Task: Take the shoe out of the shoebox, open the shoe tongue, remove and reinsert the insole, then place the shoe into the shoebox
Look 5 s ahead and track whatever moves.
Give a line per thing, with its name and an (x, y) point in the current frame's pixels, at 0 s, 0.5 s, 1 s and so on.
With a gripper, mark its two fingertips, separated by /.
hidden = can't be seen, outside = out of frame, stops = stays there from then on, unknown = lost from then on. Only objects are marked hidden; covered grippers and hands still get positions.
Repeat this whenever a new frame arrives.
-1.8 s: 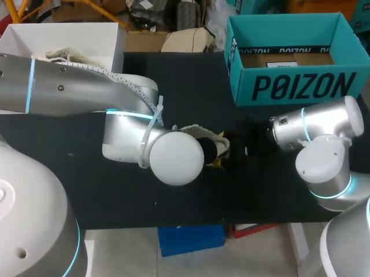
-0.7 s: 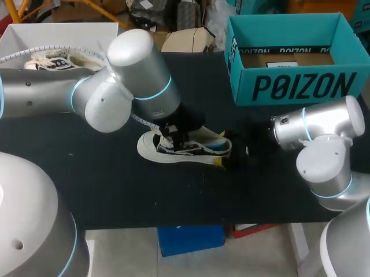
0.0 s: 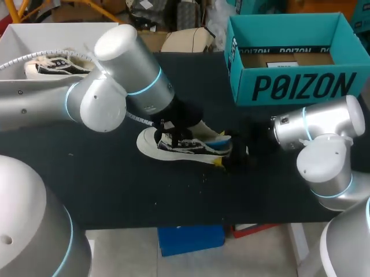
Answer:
blue and white insole: (189, 143) (190, 144) (193, 145) (193, 145) (193, 145) (194, 145) (197, 144) (204, 135) (216, 107) (216, 96) (219, 83)
robot's left gripper: (194, 148)/(194, 148) (196, 149)/(196, 149) (201, 148)/(200, 152) (205, 148)/(204, 157) (214, 146)/(212, 157) (221, 143)/(220, 153) (223, 153)/(223, 156) (231, 136)/(231, 139) (239, 94)/(238, 97) (237, 86)/(236, 89) (241, 57)/(241, 59)

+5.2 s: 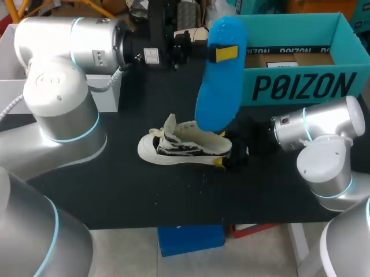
blue and white insole: (221, 76) (217, 80) (215, 81) stops
robot's left gripper: (237, 48)/(236, 50) (228, 45)/(228, 47) (225, 44)/(224, 46) stops
robot's right gripper: (213, 162)/(216, 143) (213, 162)/(216, 143) (214, 162)/(216, 142) (228, 159)/(225, 135) (226, 153)/(224, 131) (220, 155)/(218, 132) (215, 154)/(214, 132) (211, 152)/(210, 130) (205, 151)/(205, 127) (207, 158)/(208, 133) (209, 162)/(210, 138)

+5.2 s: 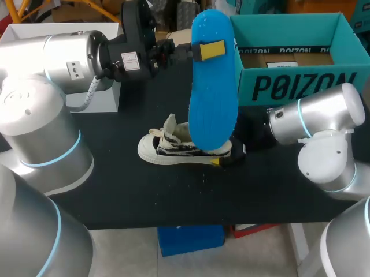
robot's right gripper: (210, 162)/(212, 138) (211, 165)/(214, 141) (217, 163)/(220, 139) (218, 160)/(221, 136) (215, 162)/(219, 139) (219, 140)/(218, 116) (213, 127)/(209, 111) (203, 129)/(201, 113) (195, 140)/(195, 124) (191, 147)/(191, 134) (192, 142)/(192, 141)

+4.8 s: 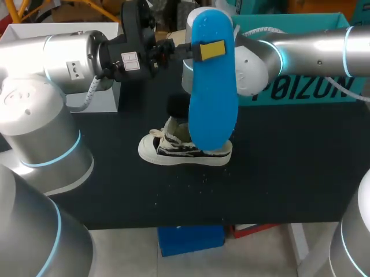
black and white sneaker: (186, 145) (186, 145) (191, 135) (195, 109) (195, 105) (196, 117) (196, 123) stops
robot's right gripper: (192, 144)/(192, 139) (192, 142)/(192, 141) (201, 122)/(201, 122) (215, 90)/(216, 90) (203, 106)/(203, 106) (208, 120)/(208, 120) (206, 131)/(208, 131) (194, 112)/(215, 120) (196, 99)/(223, 111) (203, 94)/(224, 110) (211, 86)/(224, 106)

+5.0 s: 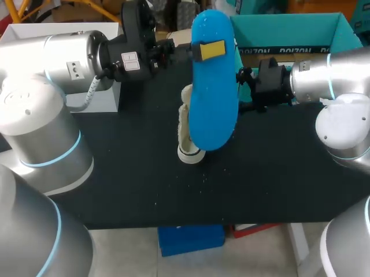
blue and white insole: (214, 81) (213, 81) (206, 100) (208, 96) (212, 113) (210, 124) (205, 132) (199, 140) (192, 137) (191, 125) (194, 117)
robot's left gripper: (224, 45)/(223, 46) (226, 49)/(226, 51) (226, 86)/(227, 90) (221, 95)/(221, 99) (226, 101)/(226, 106) (229, 134)/(228, 138) (218, 144)/(217, 148) (211, 164)/(211, 166) (200, 165)/(199, 167) (200, 147)/(199, 149) (200, 140)/(200, 142)

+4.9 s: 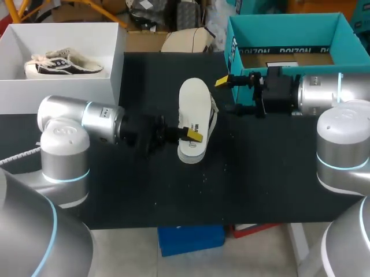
robot's left gripper: (201, 140)/(201, 142) (200, 140)/(200, 142) (200, 140)/(200, 142) (200, 140)/(200, 142) (200, 140)/(200, 142) (200, 140)/(200, 142) (200, 140)/(200, 142) (197, 128)/(192, 142) (193, 123)/(175, 147) (202, 115)/(176, 136) (208, 120)/(175, 133)
robot's right gripper: (216, 85)/(223, 106) (213, 93)/(216, 113) (206, 99)/(208, 117) (194, 107)/(196, 119) (190, 110)/(191, 118) (195, 109)/(197, 116) (197, 114)/(197, 115) stops

